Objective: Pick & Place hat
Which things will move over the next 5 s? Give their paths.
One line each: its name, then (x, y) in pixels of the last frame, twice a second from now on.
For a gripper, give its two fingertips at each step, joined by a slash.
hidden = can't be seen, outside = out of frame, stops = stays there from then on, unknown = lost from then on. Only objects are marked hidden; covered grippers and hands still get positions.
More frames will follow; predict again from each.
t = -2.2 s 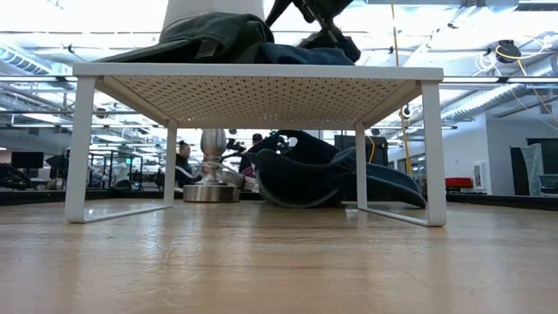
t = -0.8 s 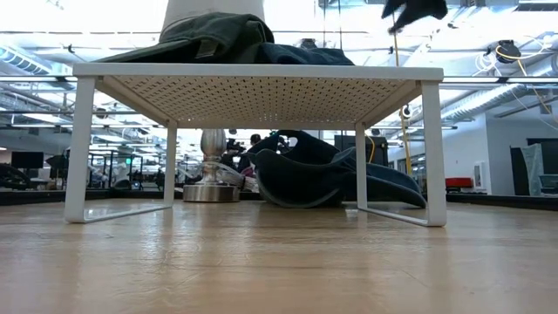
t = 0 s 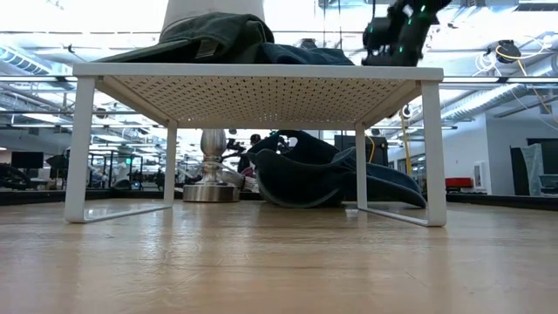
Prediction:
navy baseball cap: (373, 177) (373, 177) (373, 177) (380, 154) (386, 131) (391, 87) (369, 42) (335, 11) (324, 4) hidden hidden
black robot gripper: (382, 100)/(389, 117) (391, 148)/(395, 160) (392, 173)/(398, 180) (401, 147)/(406, 153) (410, 122)/(414, 126) (423, 74)/(427, 77) (420, 29)/(424, 32) (406, 2)/(412, 5) outside outside outside

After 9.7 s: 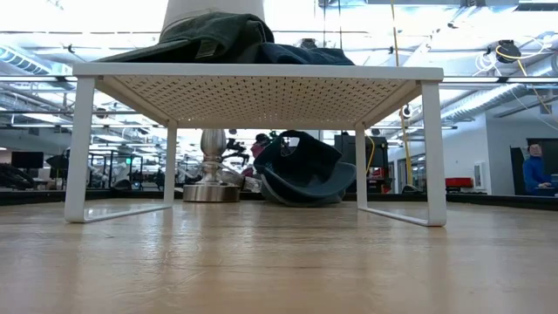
navy baseball cap: hidden hidden hidden hidden hidden (347, 16) (343, 24) (343, 31) (347, 35) (349, 38) (342, 40)
black robot gripper: outside outside outside outside outside (384, 3)/(384, 8) (375, 13)/(375, 18) (371, 20)/(373, 33) (374, 20)/(379, 47) (379, 22)/(387, 58) (397, 28)/(406, 60)

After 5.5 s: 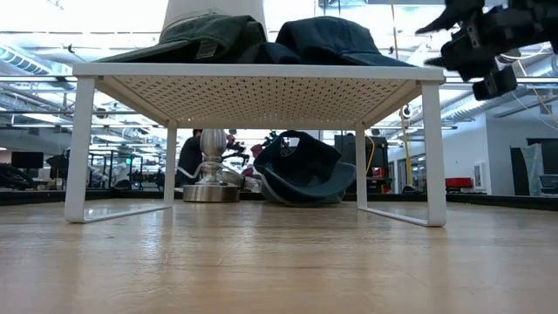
navy baseball cap: (303, 167) (303, 167) (303, 167) (303, 167) (303, 167) (303, 167) (303, 167) (303, 167) (305, 167) (314, 163) (329, 157)
olive green baseball cap: (302, 185) (302, 185) (302, 185) (302, 185) (302, 185) (302, 185) (302, 185) (302, 185) (302, 185) (306, 186) (313, 187)
black robot gripper: (415, 33)/(424, 63) (407, 56)/(418, 68) (409, 61)/(417, 70) (388, 62)/(398, 73) (368, 62)/(378, 77) (347, 63)/(359, 80) (338, 124)/(348, 141) (334, 156)/(344, 174) (338, 166)/(344, 176) (347, 158)/(350, 162) (358, 138)/(362, 142)

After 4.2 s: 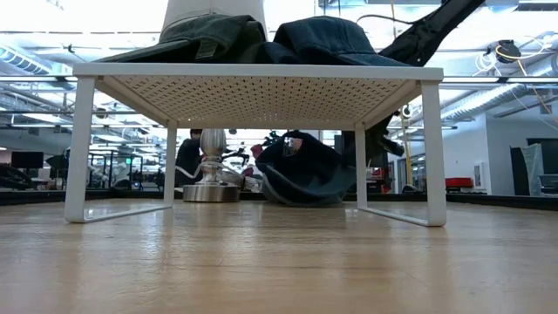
navy baseball cap: (306, 167) (320, 160) (340, 152) (382, 138) (395, 166) (395, 166) (395, 166) (395, 166) (392, 166) (390, 166) (387, 132)
olive green baseball cap: (303, 185) (309, 186) (323, 188) (367, 188) (376, 189) stops
black robot gripper: (340, 169)/(344, 174) (351, 150)/(355, 154) (368, 130)/(372, 133) (405, 106)/(410, 111) (401, 94)/(420, 108) (410, 98)/(432, 113) (415, 132)/(438, 147) (420, 166)/(445, 180) (433, 178)/(446, 186) (432, 178)/(437, 182) (429, 121)/(433, 125)

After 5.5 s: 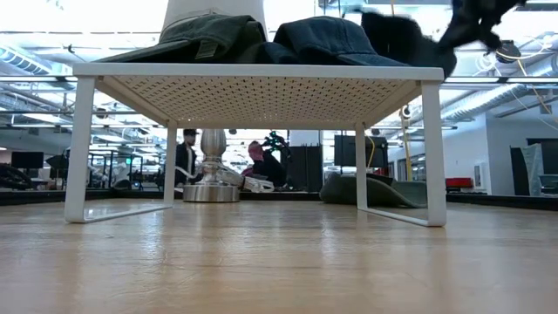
navy baseball cap: (401, 51) (416, 16) hidden hidden hidden hidden hidden hidden hidden hidden hidden

